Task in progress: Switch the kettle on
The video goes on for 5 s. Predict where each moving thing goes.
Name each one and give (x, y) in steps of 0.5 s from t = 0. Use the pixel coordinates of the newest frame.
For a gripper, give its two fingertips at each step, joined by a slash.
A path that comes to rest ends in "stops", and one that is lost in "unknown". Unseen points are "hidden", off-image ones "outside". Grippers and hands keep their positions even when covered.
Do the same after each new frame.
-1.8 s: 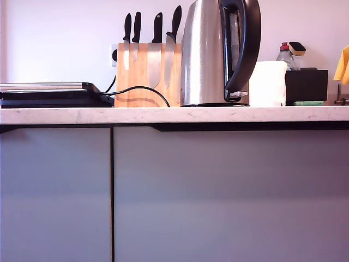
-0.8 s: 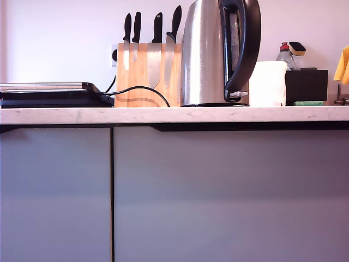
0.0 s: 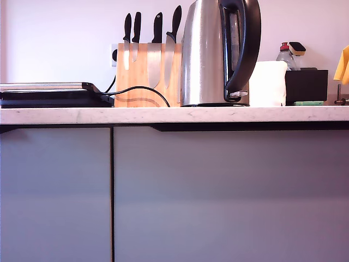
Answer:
left gripper: outside outside outside outside outside (24, 3)/(23, 8) (59, 7)/(58, 12) (72, 11)/(71, 16) stops
right gripper: outside outside outside outside outside (312, 19)/(315, 22) (275, 50)/(277, 53) (253, 72)/(256, 75) (232, 79)/(234, 82) (235, 84)/(238, 87) (237, 86)/(240, 89)

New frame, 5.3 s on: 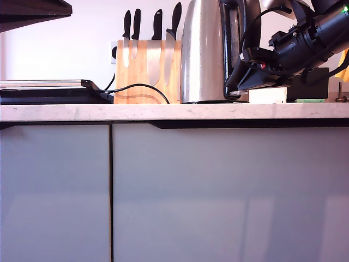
left gripper: (72, 9)/(71, 15) (72, 9)/(71, 15) (72, 9)/(71, 15) (71, 10)/(70, 16) (69, 13)/(68, 19) (34, 32)/(33, 36) outside outside outside outside outside
right gripper: (238, 87)/(240, 90) (237, 88)/(240, 90) (234, 90)/(237, 92) (249, 69)/(252, 72) (274, 38)/(277, 41) (313, 26)/(316, 29) outside outside outside outside outside

